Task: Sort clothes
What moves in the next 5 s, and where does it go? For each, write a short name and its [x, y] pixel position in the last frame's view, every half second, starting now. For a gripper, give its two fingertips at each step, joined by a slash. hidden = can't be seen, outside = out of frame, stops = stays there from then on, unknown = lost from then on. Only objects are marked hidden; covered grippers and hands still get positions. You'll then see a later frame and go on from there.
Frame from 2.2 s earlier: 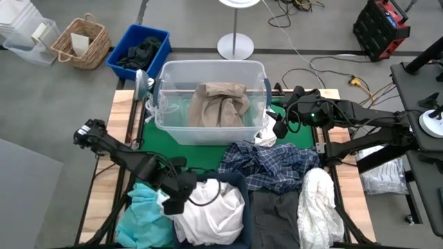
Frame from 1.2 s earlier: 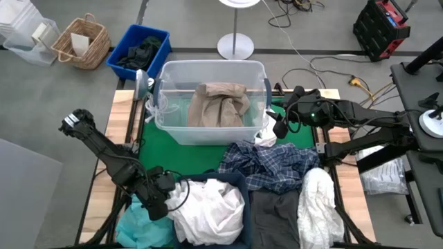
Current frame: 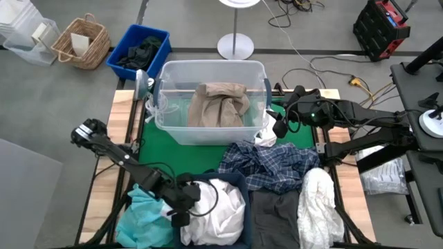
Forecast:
robot's left gripper: [197, 206]/[197, 206] [198, 209]/[198, 209] [197, 216]/[197, 216] [195, 215]/[195, 215] [193, 206]/[193, 206] [197, 200]/[197, 200] [173, 196]/[173, 196] [171, 204]/[171, 204] [173, 206]/[173, 206] [193, 197]/[193, 197] [177, 191]/[177, 191]

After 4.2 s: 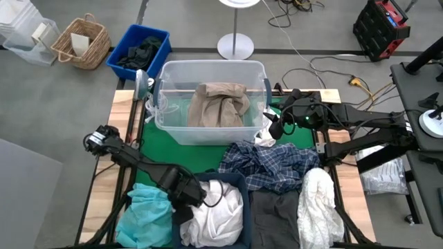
robot's left gripper: [181, 204]/[181, 204] [189, 193]/[189, 193] [167, 193]/[167, 193] [171, 199]/[171, 199] [170, 203]/[170, 203] [171, 205]/[171, 205] [181, 205]/[181, 205] [190, 198]/[190, 198] [197, 199]/[197, 199] [199, 196]/[199, 196] [188, 189]/[188, 189]

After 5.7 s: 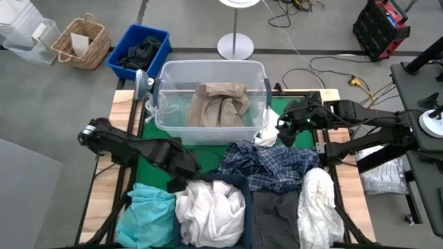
robot's left gripper: [180, 167]/[180, 167] [183, 139]/[183, 139] [188, 137]/[188, 137] [189, 144]/[189, 144] [174, 161]/[174, 161] [164, 175]/[164, 175] [158, 177]/[158, 177] [148, 184]/[148, 184] [152, 187]/[151, 189] [154, 189]/[153, 198] [156, 195]/[156, 204]
robot's right gripper: [275, 127]/[280, 120] [280, 131]/[284, 125] [278, 146]/[280, 138] [275, 153]/[275, 145] [281, 155]/[281, 147] [279, 154]/[279, 146] [278, 153]/[278, 145] [258, 157]/[260, 148] [233, 160]/[234, 150] stops

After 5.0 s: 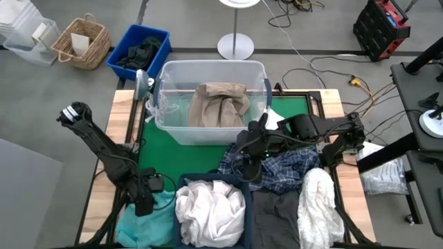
turquoise garment: [145, 219] [145, 220] [150, 199] [155, 190] [181, 181] [180, 176] [183, 154] [187, 132] [196, 110] [226, 92] [230, 97]
robot's left gripper: [156, 195]/[156, 204] [153, 204]/[153, 204] [148, 195]/[148, 195] [158, 176]/[158, 176] [167, 171]/[167, 171] [170, 162]/[170, 162] [172, 151]/[172, 153] [166, 139]/[168, 148] [162, 130]/[164, 140] stops
robot's right gripper: [235, 163]/[236, 152] [235, 160]/[236, 150] [226, 158]/[227, 147] [210, 156]/[210, 144] [189, 166]/[189, 149] [176, 166]/[175, 146] [177, 155]/[177, 155] [184, 130]/[184, 129] [205, 71]/[205, 71] [230, 66]/[230, 66] [237, 83]/[237, 82]

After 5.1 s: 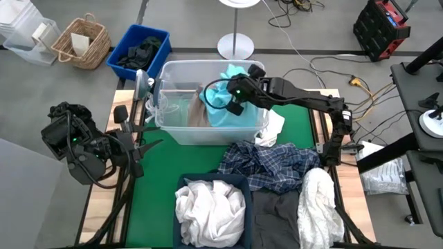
robot's left gripper: [161, 129]/[163, 139] [161, 129]/[163, 139] [160, 127]/[163, 136] [160, 125]/[163, 134] [160, 123]/[164, 132] [168, 125]/[170, 133] [187, 118]/[188, 127] [199, 105]/[201, 113] [197, 99]/[199, 108] [205, 99]/[207, 108] [205, 97]/[208, 105]
robot's right gripper: [236, 86]/[236, 86] [227, 98]/[231, 92] [230, 84]/[233, 81] [235, 98]/[235, 98] [241, 91]/[241, 91] [252, 130]/[252, 129] [270, 142]/[270, 142] [280, 131]/[281, 131] [269, 137]/[269, 137] [265, 139]/[265, 139] [265, 139]/[265, 137]

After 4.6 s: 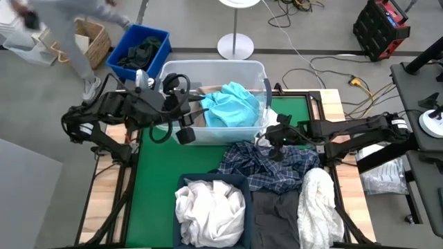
small white cloth: [269, 128] [269, 128] [269, 127] [269, 128] [270, 129] [262, 140] [234, 155] [222, 171] [225, 190] [224, 199] [222, 201]
robot's left gripper: [205, 99]/[208, 107] [205, 95]/[208, 104] [204, 91]/[207, 100] [204, 91]/[207, 100] [204, 91]/[207, 100] [203, 88]/[206, 97] [181, 79]/[185, 87] [164, 80]/[168, 88] [150, 73]/[154, 80] [155, 75]/[158, 82] [156, 76]/[159, 83]
robot's right gripper: [265, 138]/[265, 138] [265, 140]/[266, 136] [263, 147]/[264, 136] [266, 141]/[266, 141] [273, 129]/[273, 129] [273, 125]/[273, 125] [245, 138]/[245, 138] [208, 173]/[208, 173] [224, 190]/[224, 190] [226, 184]/[226, 184] [214, 187]/[214, 187]

